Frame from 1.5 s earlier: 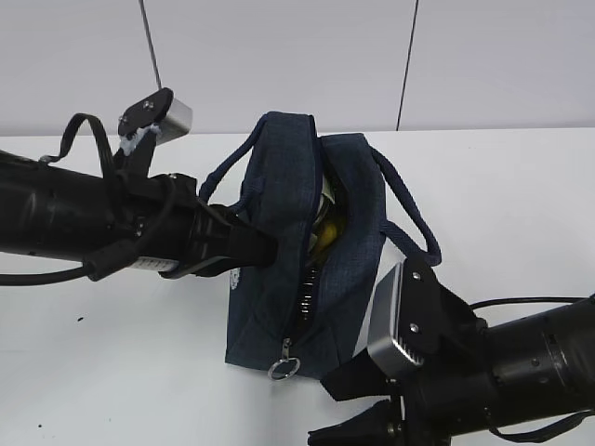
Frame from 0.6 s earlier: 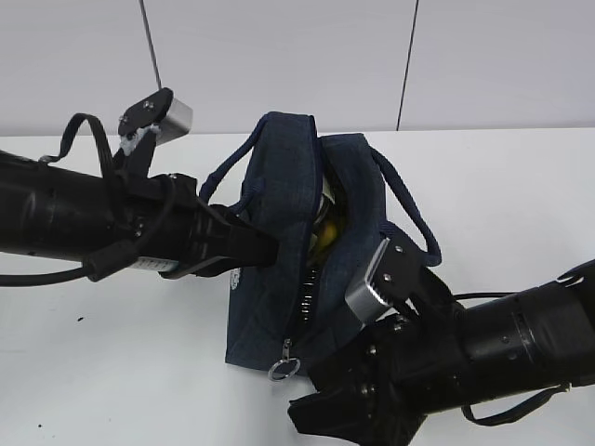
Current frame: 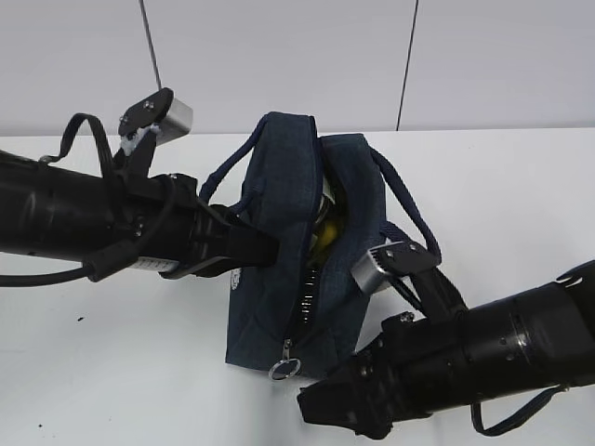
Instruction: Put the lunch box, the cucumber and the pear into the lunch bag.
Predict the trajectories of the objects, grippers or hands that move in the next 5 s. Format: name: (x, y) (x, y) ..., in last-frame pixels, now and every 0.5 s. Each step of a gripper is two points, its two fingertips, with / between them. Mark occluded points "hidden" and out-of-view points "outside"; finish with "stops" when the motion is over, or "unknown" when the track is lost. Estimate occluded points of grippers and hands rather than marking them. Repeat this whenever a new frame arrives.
dark blue lunch bag: (309, 247) (309, 247) (309, 247) (309, 248) (309, 249) (309, 249) (309, 249) (309, 249) (309, 249) (316, 249) (323, 250)
robot's left gripper: (277, 249)/(278, 249) (278, 249)/(278, 249) (278, 250)/(278, 250) (282, 252)/(282, 252) (283, 258)/(283, 258) (283, 258)/(283, 258) (283, 258)/(283, 258) (283, 258)/(284, 258) (284, 258)/(285, 258) (289, 259)/(289, 259) (297, 257)/(297, 257)
robot's right gripper: (300, 413)/(324, 393) (380, 404)/(404, 378) (449, 315)/(474, 294) (574, 261)/outside (479, 275)/(502, 278) (398, 317)/(416, 311) (369, 382)/(382, 366) (338, 387)/(350, 369) (343, 387)/(354, 367) (324, 440)/(331, 397) (336, 412)/(344, 371)

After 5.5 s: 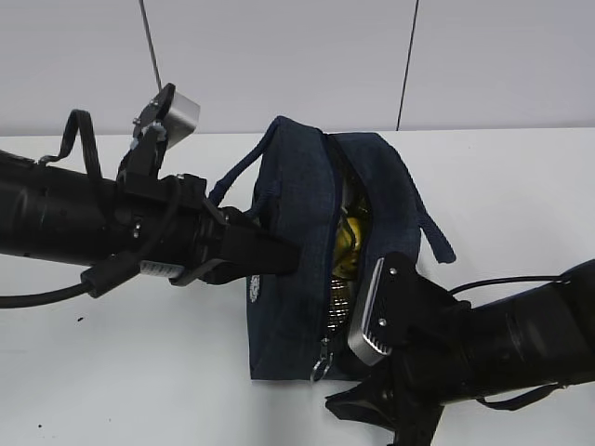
dark blue lunch bag: (330, 251) (332, 250) (332, 248) (330, 248) (328, 247) (324, 244) (321, 241) (321, 246) (319, 251) (316, 253) (315, 254)
robot's left gripper: (299, 257)/(300, 257) (300, 256)/(300, 256) (302, 251)/(303, 251) (301, 251)/(301, 251) (282, 244)/(285, 244) (269, 254)/(296, 257) (285, 272)/(310, 279) (302, 294)/(308, 296) (300, 296)/(301, 296) (289, 306)/(289, 306) (289, 312)/(290, 313)
robot's right gripper: (331, 414)/(339, 376) (317, 395)/(326, 358) (308, 377)/(319, 344) (315, 357)/(315, 357) (318, 364)/(319, 363) (323, 345)/(324, 345) (325, 315)/(326, 314) (325, 318)/(325, 318) (333, 291)/(334, 291) (340, 254)/(340, 254) (340, 209)/(340, 209)

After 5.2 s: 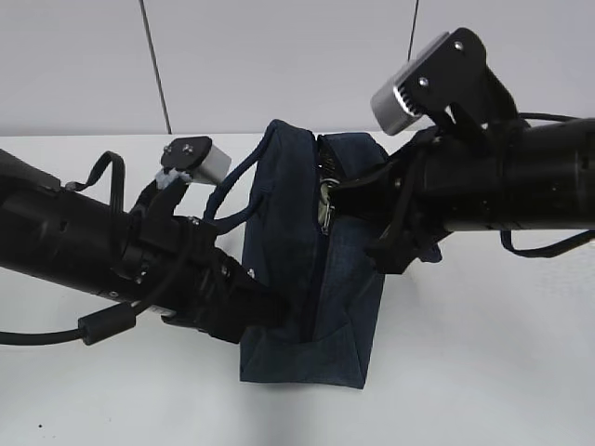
dark blue lunch bag: (315, 255) (314, 258) (315, 262) (317, 267) (317, 266) (316, 266) (316, 266) (315, 266) (314, 266) (306, 264) (291, 250)
robot's left gripper: (289, 314)/(289, 314) (282, 328)/(282, 328) (282, 341)/(282, 341) (282, 345)/(282, 345) (282, 344)/(282, 344) (277, 343)/(288, 351) (257, 266)/(288, 284) (208, 143)/(250, 142) (282, 131)/(316, 129) (302, 156)/(305, 156) (305, 143)/(308, 144)
robot's right gripper: (335, 198)/(335, 197) (328, 158)/(328, 158) (334, 129)/(334, 129) (348, 111)/(349, 111) (346, 103)/(347, 103) (336, 104)/(336, 103) (326, 104)/(326, 103) (325, 104)/(326, 104) (325, 104)/(326, 104) (329, 104)/(329, 104) (332, 94)/(332, 94)

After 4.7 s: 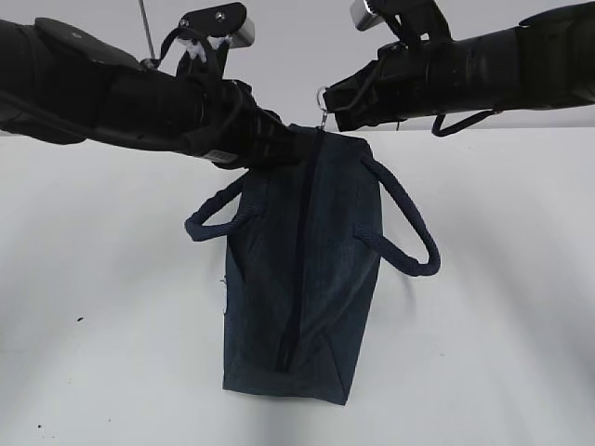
dark blue lunch bag: (301, 263) (286, 242) (282, 224) (281, 224) (268, 233) (257, 232) (253, 230) stops
robot's left gripper: (303, 153)/(306, 153) (305, 132)/(307, 133) (310, 107)/(312, 108) (317, 120)/(319, 120) (298, 129)/(303, 130) (272, 114)/(310, 121) (254, 25)/(296, 36) (193, 68)/(228, 75) (81, 101)/(124, 106) outside outside
robot's right gripper: (329, 101)/(330, 101) (338, 91)/(338, 91) (348, 106)/(348, 105) (358, 106)/(358, 106) (363, 113)/(386, 101) (371, 80)/(398, 70) (383, 172)/(408, 160) (467, 233)/(491, 222) (538, 159)/(565, 149) outside outside

